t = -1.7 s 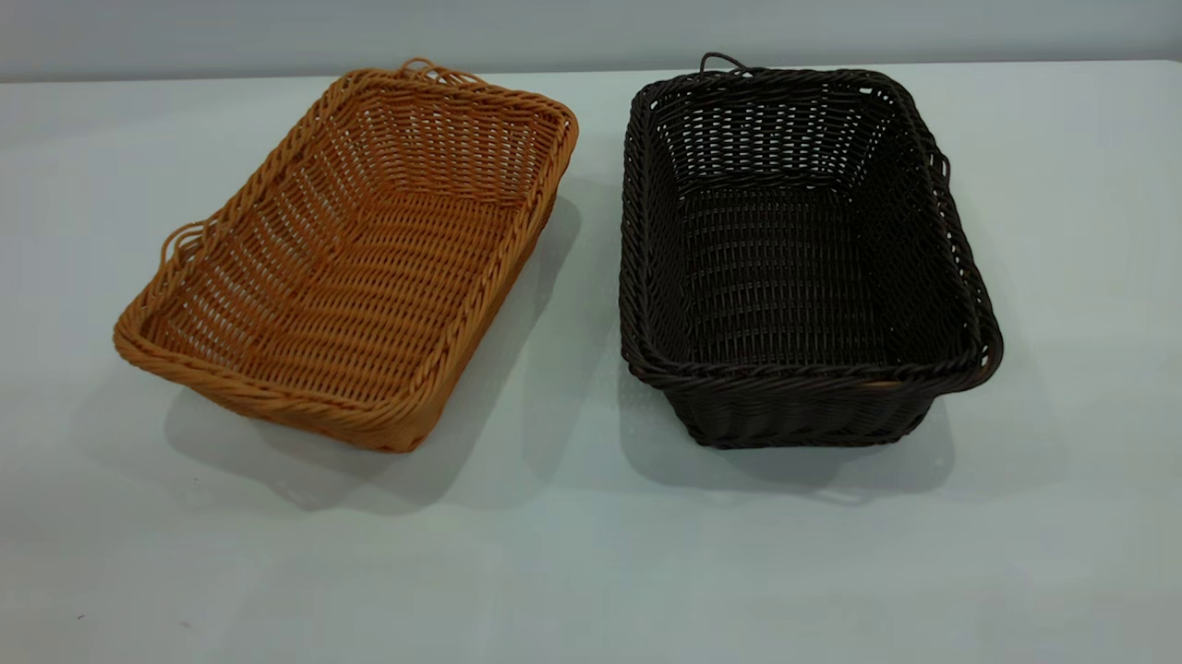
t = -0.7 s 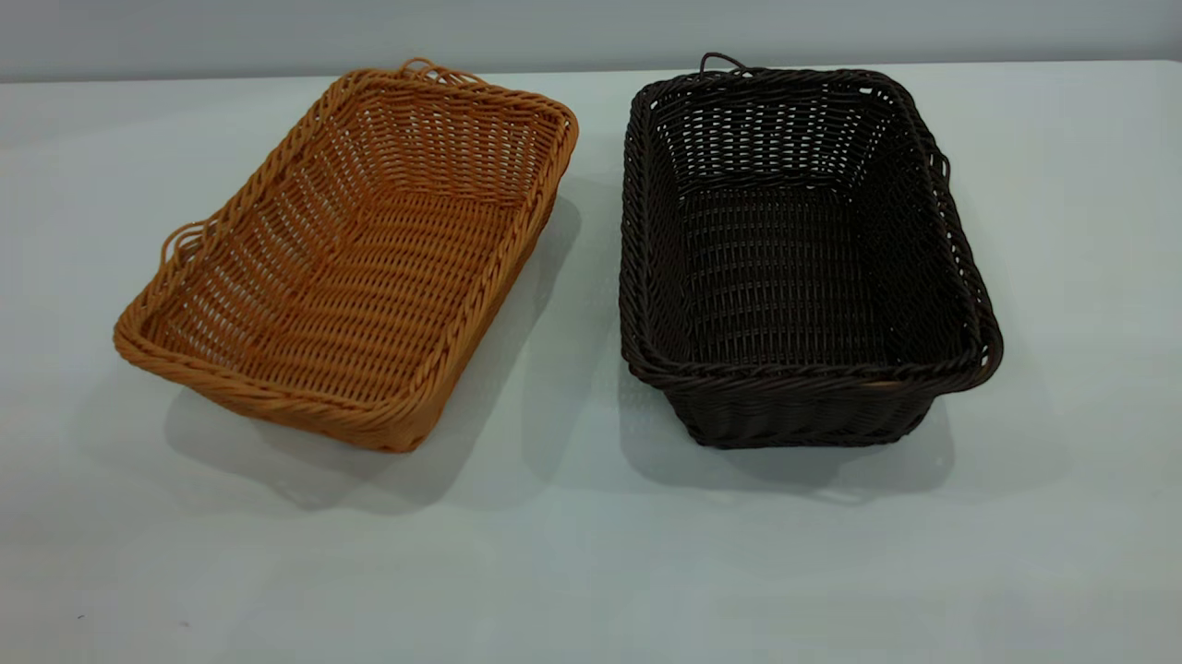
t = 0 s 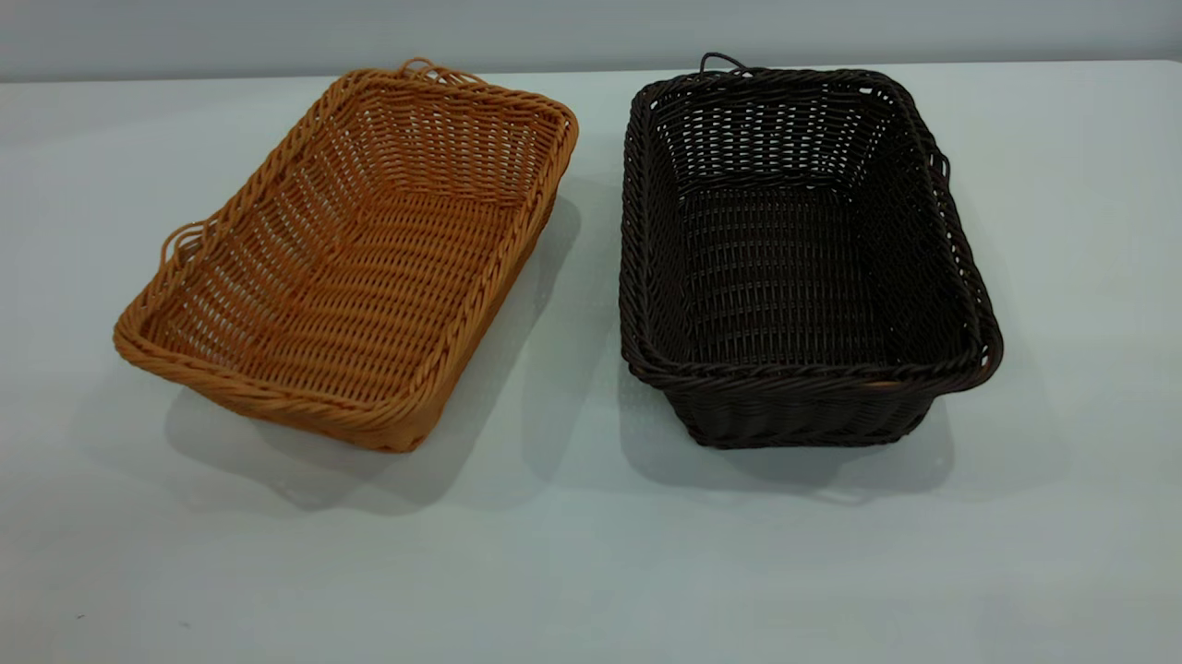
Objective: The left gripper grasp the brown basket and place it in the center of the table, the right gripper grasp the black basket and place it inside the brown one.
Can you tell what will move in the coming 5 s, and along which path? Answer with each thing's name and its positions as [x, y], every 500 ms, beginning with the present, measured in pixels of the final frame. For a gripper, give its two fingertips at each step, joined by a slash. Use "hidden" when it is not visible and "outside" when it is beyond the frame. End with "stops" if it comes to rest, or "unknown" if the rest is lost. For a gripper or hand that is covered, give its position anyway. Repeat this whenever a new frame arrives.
black wicker basket: [800, 256] [800, 256] [800, 256] [800, 256] [800, 256] [799, 255] [798, 251] [797, 248] [794, 243] [790, 238] [783, 224]
robot's left gripper: outside outside outside outside outside outside outside [31, 73]/[120, 77] [178, 182]/[251, 185] [239, 250]/[296, 253] [262, 266]/[275, 267]
robot's right gripper: outside outside [1075, 125]/[1161, 132] [802, 295]/[904, 328] [645, 277]/[705, 368] [671, 339]/[715, 418] [722, 381]/[759, 454] [745, 378]/[779, 450] [747, 379]/[782, 450] [769, 384]/[796, 439] [785, 402]/[791, 415]

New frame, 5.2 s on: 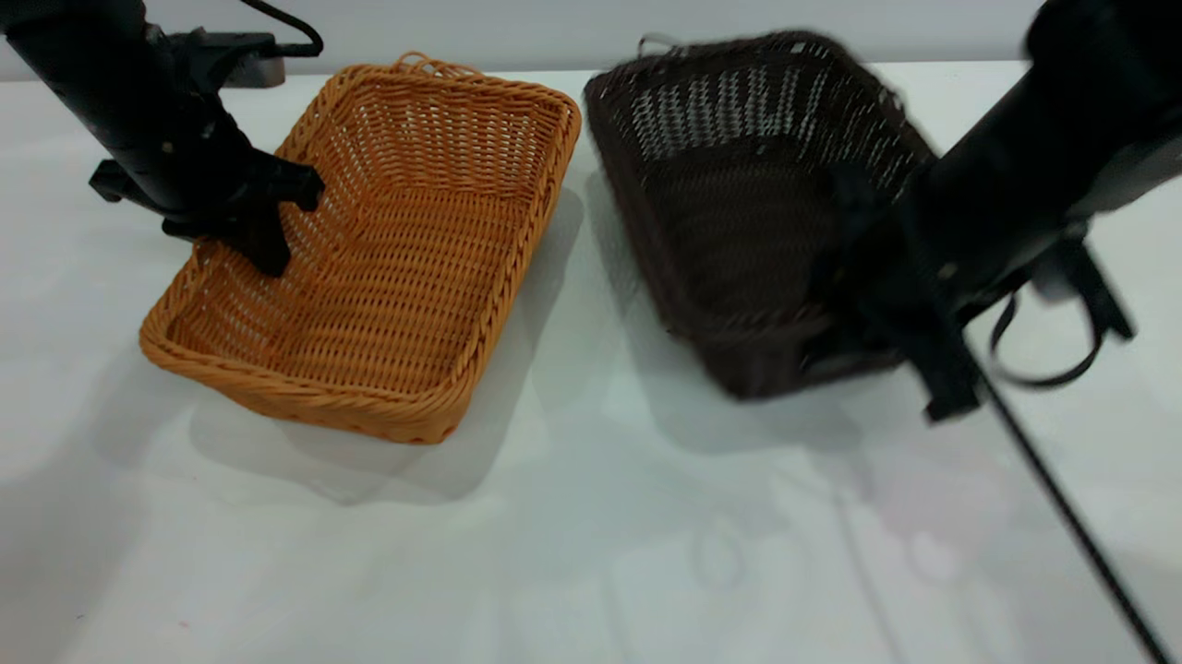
brown wicker basket: [367, 255] [427, 250] [471, 276] [516, 302] [540, 315] [540, 314] [542, 313] [554, 307] [566, 302] stops
black wicker basket: [778, 214] [866, 27] [900, 18] [934, 9] [864, 44] [684, 129] [519, 209] [547, 238] [568, 256] stops
robot's left gripper: [264, 264]/[273, 265] [363, 191]/[367, 198] [540, 206]/[539, 215] [530, 215]/[530, 225] [530, 103]/[533, 160] outside outside outside outside outside outside
robot's right gripper: [804, 355]/[810, 368] [926, 109]/[934, 122] [1039, 1]/[1048, 13] outside/[1050, 12] [1041, 0]/[1050, 12] [939, 67]/[950, 77] [764, 267]/[777, 271] [774, 282]/[789, 284] [763, 243]/[820, 248] [882, 55]/[951, 43] outside

